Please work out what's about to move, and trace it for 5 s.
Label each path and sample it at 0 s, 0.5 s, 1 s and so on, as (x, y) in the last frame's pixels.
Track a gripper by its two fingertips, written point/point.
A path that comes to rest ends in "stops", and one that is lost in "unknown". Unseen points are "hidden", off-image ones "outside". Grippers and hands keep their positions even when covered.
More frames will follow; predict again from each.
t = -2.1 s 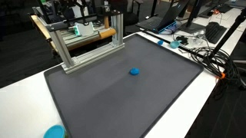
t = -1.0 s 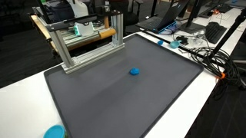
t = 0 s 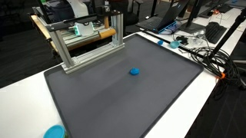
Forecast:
wooden hand roller: (107, 29) (107, 29) (107, 29) (107, 29) (107, 29) (107, 29) (106, 29) (107, 29) (107, 29) (117, 29) (126, 28)
gripper: outside (97, 2)/(111, 0) (97, 7)/(111, 5) (97, 10)/(110, 7) (97, 10)/(110, 8) (99, 12)/(110, 9) (99, 13)/(110, 11) (101, 14)/(109, 12) (102, 13)/(109, 12) (114, 5)/(120, 4) (126, 9)/(133, 8)

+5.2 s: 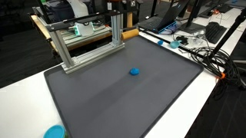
wooden hand roller: (130, 28) (131, 38) (133, 47) (134, 55) (136, 61) (134, 63) (133, 65) (134, 66) (135, 66) stops
gripper: (126, 9)/(133, 8) (128, 19)/(135, 18) (131, 27)/(138, 25) (131, 40)/(138, 37) (133, 48)/(140, 45) (132, 52)/(138, 49) (131, 54)/(138, 51) (132, 55)/(138, 52) (133, 55)/(139, 52) stops

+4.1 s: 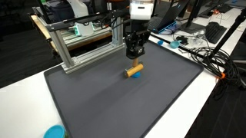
wooden hand roller: (135, 66) (135, 67) (136, 68) (136, 68) (137, 69) (138, 70) (138, 71) (139, 72) (142, 75) (145, 75) (144, 69)
gripper: (133, 55)/(140, 52) (133, 56)/(139, 53) (133, 57)/(140, 54) (134, 58)/(141, 55) (135, 58)/(141, 55) (135, 59)/(142, 56) (136, 60)/(143, 57) (136, 60)/(143, 58) (138, 63)/(145, 61) (144, 54)/(151, 51) (142, 49)/(147, 45)

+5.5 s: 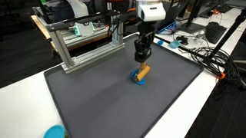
wooden hand roller: (143, 69) (139, 70) (137, 70) (138, 69) (140, 68) (138, 61) (135, 49) (135, 50) (135, 50) (135, 51) (135, 60)
gripper: (142, 58)/(146, 53) (137, 60)/(142, 56) (135, 59)/(140, 55) (133, 59)/(139, 55) (130, 58)/(136, 55) (143, 45)/(146, 41) (140, 36)/(141, 31) (140, 37)/(140, 32) (141, 36)/(137, 31) (140, 38)/(135, 32) (144, 47)/(138, 42)

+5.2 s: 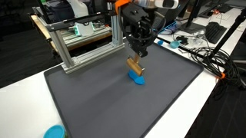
wooden hand roller: (136, 64) (135, 67) (134, 69) (136, 65) (138, 61) (138, 65) (136, 71) (136, 71) (137, 71) (141, 68) (145, 64)
gripper: (141, 51)/(136, 46) (139, 56)/(134, 51) (140, 60)/(134, 54) (140, 59)/(135, 54) (144, 48)/(138, 44) (143, 52)/(137, 48) (140, 60)/(135, 55) (141, 60)/(135, 55) (142, 60)/(136, 56) (145, 59)/(139, 55) (150, 55)/(144, 51)

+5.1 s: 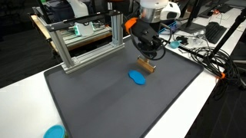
wooden hand roller: (146, 63) (144, 67) (140, 72) (140, 72) (138, 74) (139, 73) (141, 71) (144, 69) (143, 70) (141, 73) (136, 76)
gripper: (150, 53)/(144, 49) (148, 55)/(141, 50) (143, 62)/(137, 57) (143, 62)/(138, 57) (141, 64)/(136, 58) (136, 67)/(131, 61) (135, 67)/(131, 62) (149, 54)/(144, 50) (148, 56)/(144, 52) (145, 58)/(144, 54) (140, 61)/(141, 57)

